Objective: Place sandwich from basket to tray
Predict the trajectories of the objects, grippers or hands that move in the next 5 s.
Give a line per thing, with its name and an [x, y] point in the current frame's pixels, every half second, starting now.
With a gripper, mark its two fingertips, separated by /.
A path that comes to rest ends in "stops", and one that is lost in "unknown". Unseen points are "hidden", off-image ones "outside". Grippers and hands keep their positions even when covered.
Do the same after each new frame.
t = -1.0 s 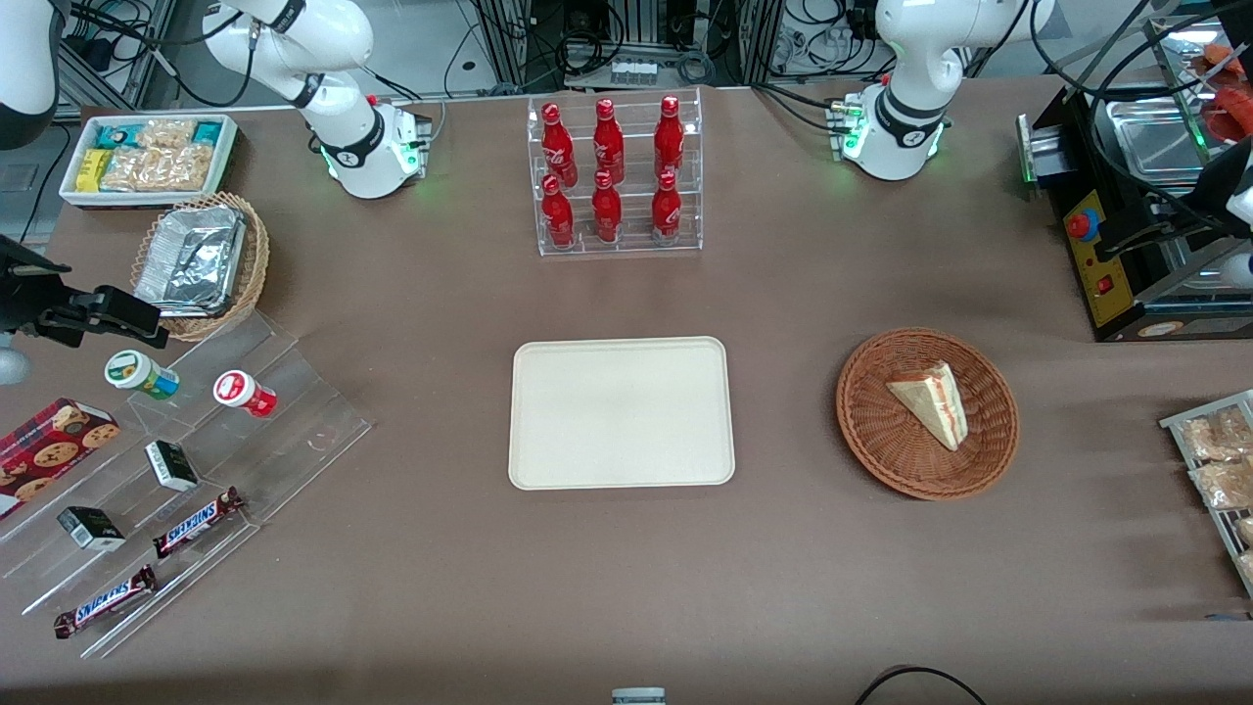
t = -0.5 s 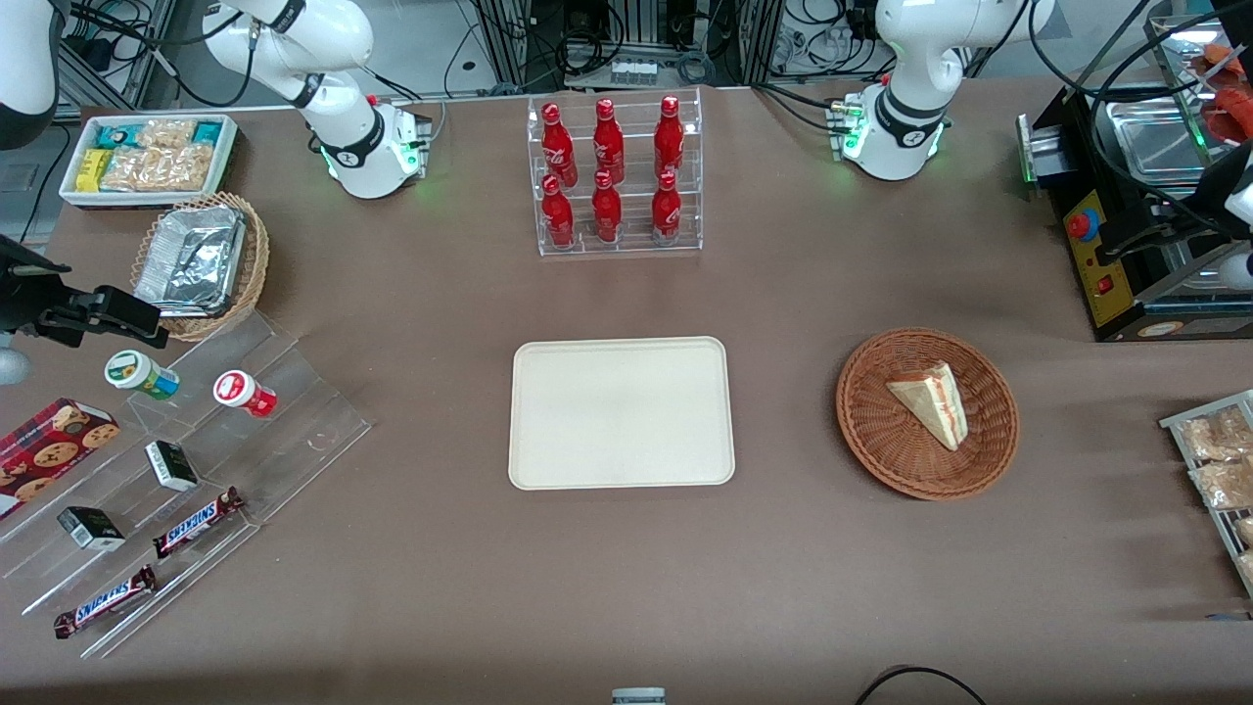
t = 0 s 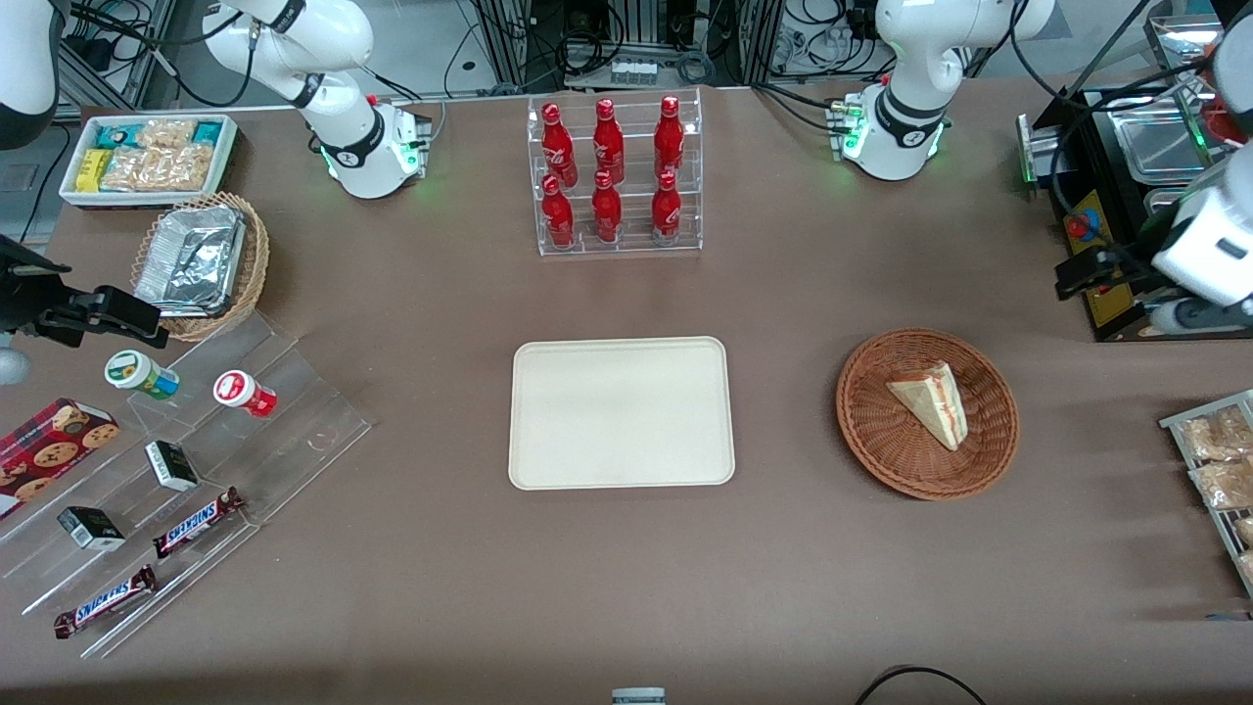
triangular sandwich: [932, 401] [932, 401] [932, 401] [932, 401] [932, 401] [932, 401] [932, 403] [922, 402] [884, 392] [792, 395] [685, 394]
gripper: [1062, 293]/[1140, 285] [1024, 330]/[1093, 316] [989, 362]/[1046, 337] [961, 386]/[1009, 357] [930, 397]/[972, 365] [913, 406]/[953, 375] [920, 403]/[945, 383] [931, 393]/[940, 387] [882, 371]/[891, 368] [784, 365]/[794, 364] [686, 369]/[695, 369]

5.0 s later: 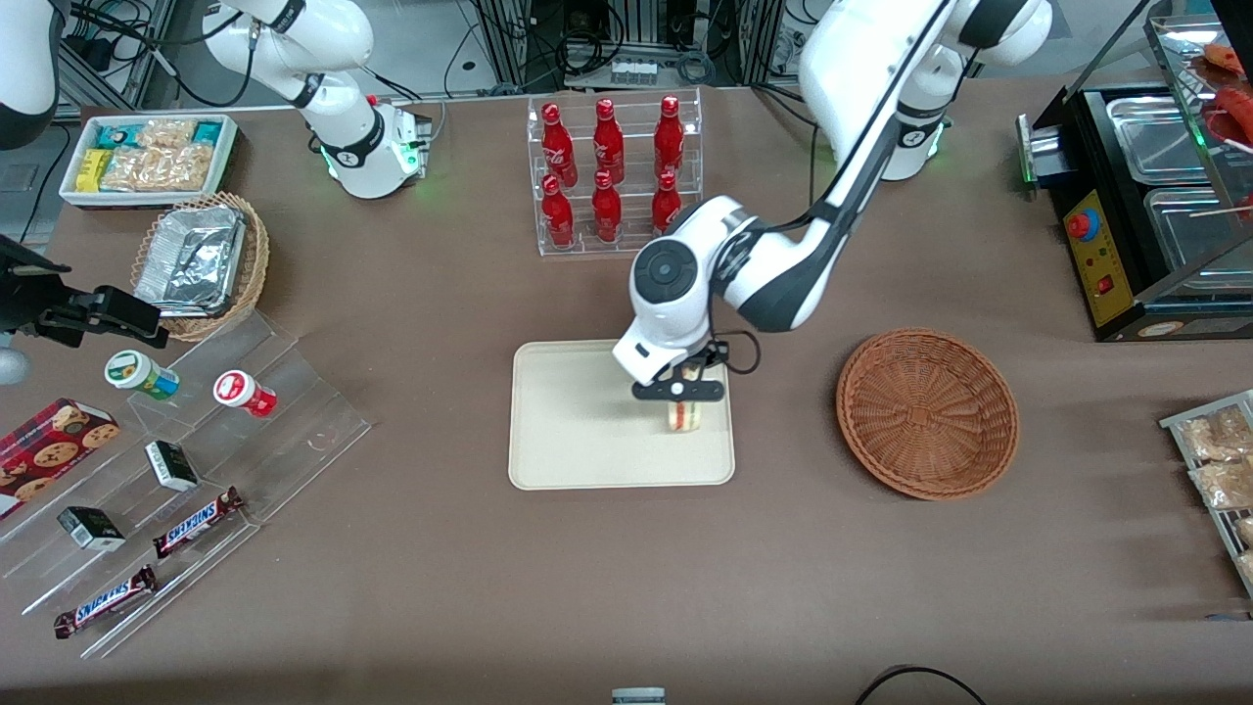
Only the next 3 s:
gripper: [685, 369]/[694, 369] [669, 391]/[677, 392] [662, 394]/[681, 395] [643, 409]/[698, 412] [688, 425]/[751, 422] [813, 428]/[882, 420] [961, 367]/[1039, 362]

